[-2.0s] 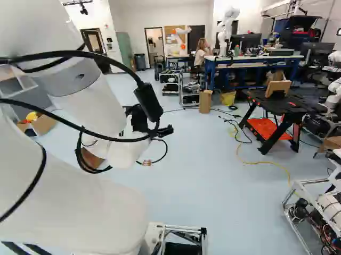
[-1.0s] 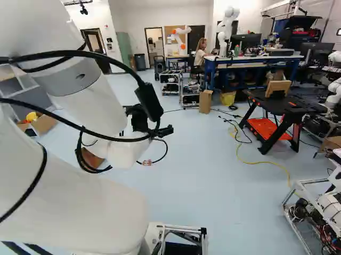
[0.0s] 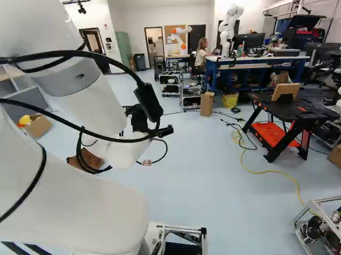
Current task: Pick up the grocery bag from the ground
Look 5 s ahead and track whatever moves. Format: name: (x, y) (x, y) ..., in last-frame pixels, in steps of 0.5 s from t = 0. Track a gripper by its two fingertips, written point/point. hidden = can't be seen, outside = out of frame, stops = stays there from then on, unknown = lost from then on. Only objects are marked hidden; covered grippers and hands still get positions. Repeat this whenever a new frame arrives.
brown paper grocery bag: (86, 162) (97, 161) (119, 157) (141, 155) (154, 157) (159, 163) (159, 173) (159, 178) stops
robot's right gripper: (146, 127)/(170, 127) (146, 127)/(170, 127) (146, 127)/(170, 127) (146, 127)/(170, 127) (146, 127)/(170, 127) (146, 127)/(170, 127) (146, 127)/(170, 127) (147, 123)/(169, 123) (148, 120)/(169, 120) (147, 121)/(167, 120) (146, 121)/(166, 120)

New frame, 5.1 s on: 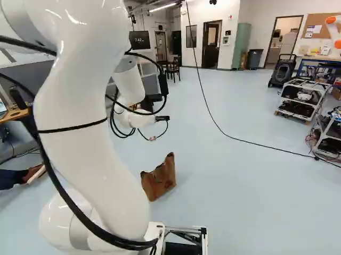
robot's right gripper: (146, 122)/(165, 120) (147, 125)/(165, 122) (149, 130)/(166, 127) (150, 136)/(167, 134) (151, 143)/(168, 141) (152, 147)/(168, 145) (153, 150)/(168, 148) (154, 151)/(169, 154) (155, 152)/(168, 160) (156, 155)/(168, 163) (156, 158)/(168, 166)

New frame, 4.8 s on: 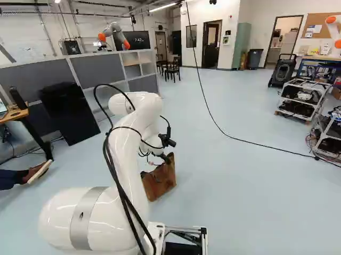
brown paper grocery bag: (159, 178) (159, 178) (159, 178) (159, 178) (159, 178) (160, 177) (161, 174) (161, 171) (160, 168) (160, 165) (159, 162)
robot's right gripper: (156, 157)/(168, 165) (157, 160)/(169, 168) (157, 163)/(169, 171) (158, 165)/(169, 173) (163, 169)/(164, 170) (163, 167)/(164, 168) (162, 164)/(163, 165) (162, 161)/(163, 162) (162, 159)/(162, 159) (161, 155)/(162, 156) (161, 152)/(161, 153)

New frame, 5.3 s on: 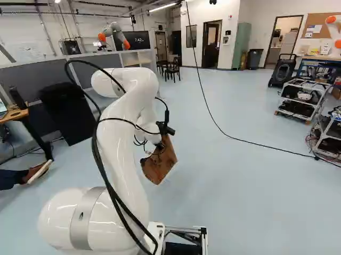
brown paper grocery bag: (159, 160) (159, 157) (158, 153) (157, 150) (156, 147) (156, 144) (155, 144) (156, 143) (156, 140) (157, 137) (158, 135)
robot's right gripper: (160, 150)/(161, 151) (160, 147)/(161, 147) (159, 144)/(160, 144) (158, 141)/(159, 141) (158, 138)/(158, 138) (157, 135)/(158, 135) (157, 135)/(157, 135) (157, 133)/(158, 134) (157, 130)/(158, 131) (157, 127)/(158, 128) (158, 126)/(159, 126)

